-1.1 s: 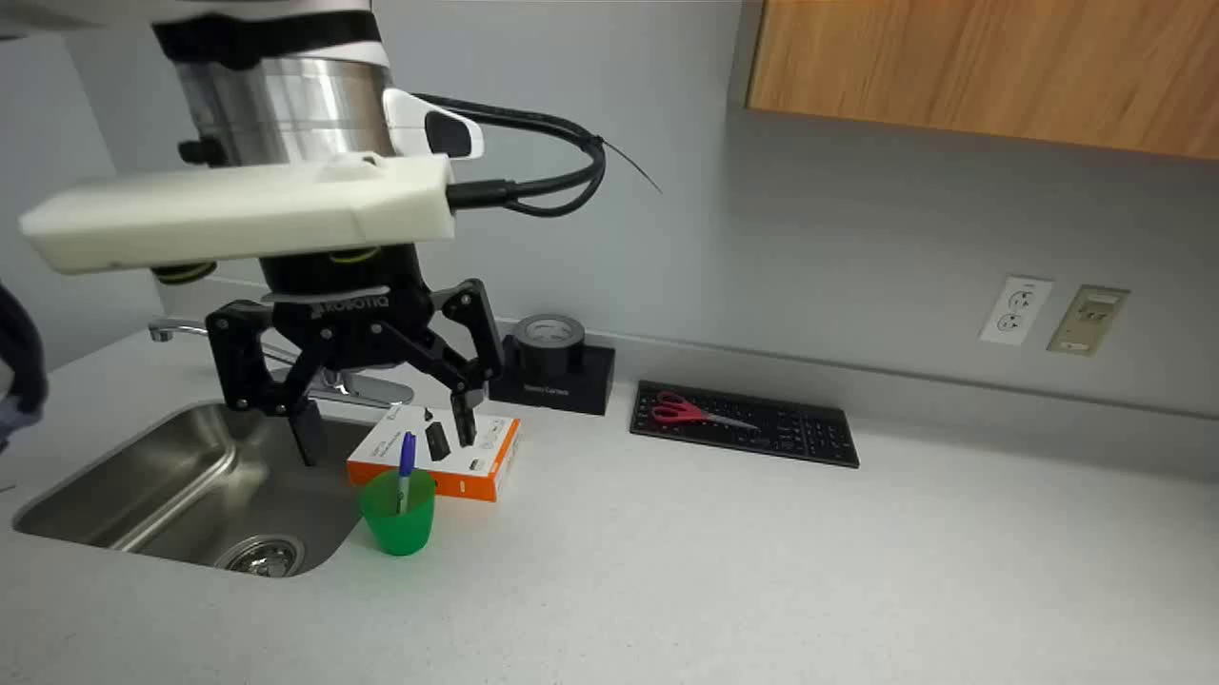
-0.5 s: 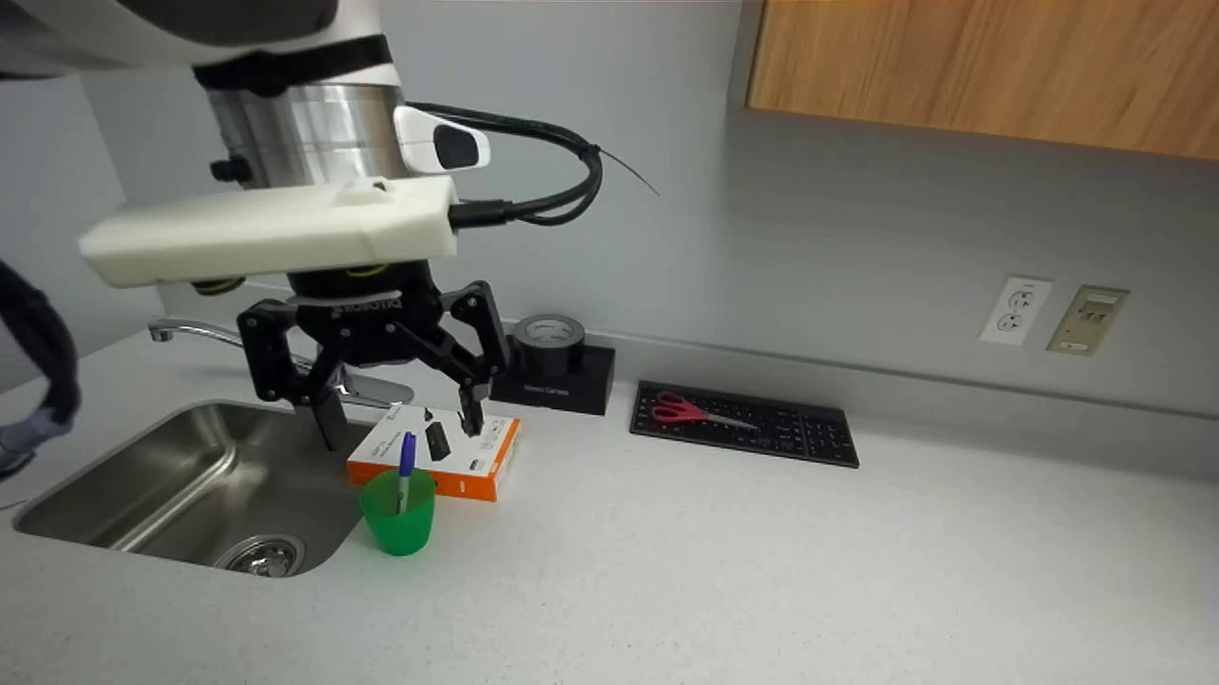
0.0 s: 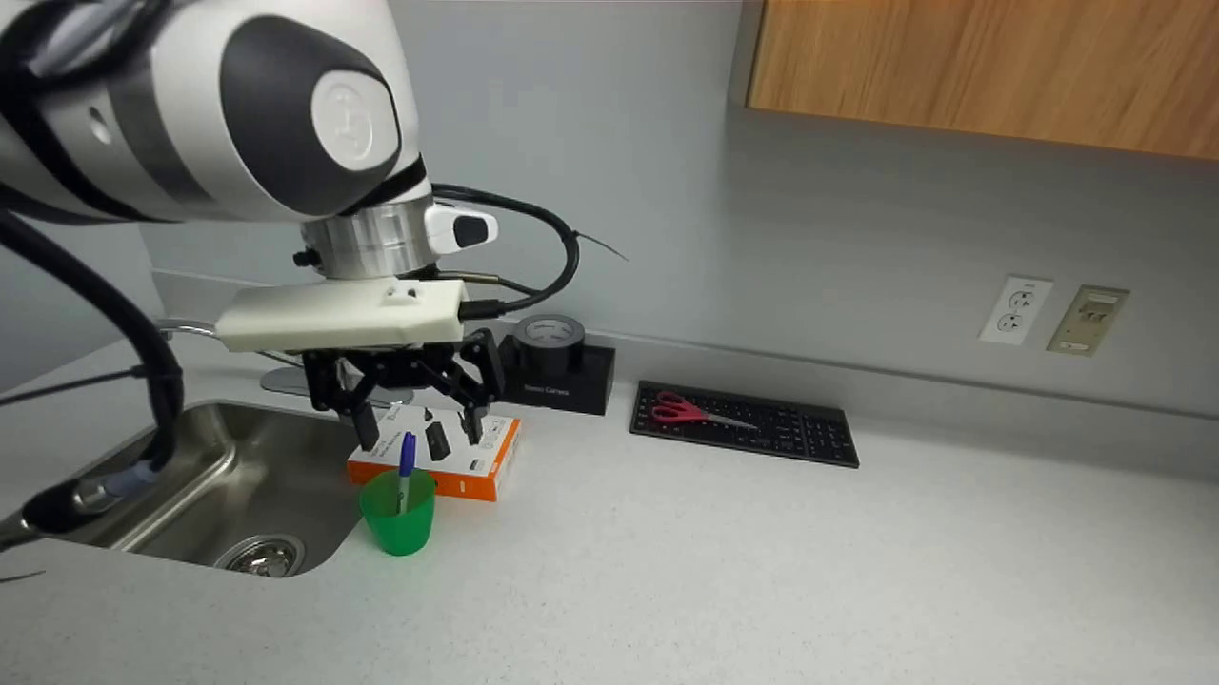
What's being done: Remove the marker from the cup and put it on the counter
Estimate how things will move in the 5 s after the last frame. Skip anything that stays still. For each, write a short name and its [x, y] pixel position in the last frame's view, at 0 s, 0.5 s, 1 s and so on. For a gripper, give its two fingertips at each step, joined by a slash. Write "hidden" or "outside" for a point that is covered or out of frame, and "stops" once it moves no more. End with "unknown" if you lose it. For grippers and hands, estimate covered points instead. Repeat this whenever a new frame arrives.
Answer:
blue-capped marker: [404, 487] [404, 487] [404, 487] [404, 487] [404, 487] [405, 481] [406, 472] [407, 462] [444, 445] [495, 556] [524, 586]
black two-finger gripper: [368, 449]/[474, 443] [358, 444]/[459, 438] [358, 449]/[453, 451] [357, 451]/[446, 454] [355, 454]/[439, 457] [365, 447]/[433, 450] [384, 433]/[429, 436] [402, 419]/[424, 421] [440, 400]/[457, 401] [503, 507]/[518, 509] [537, 542]/[551, 544]

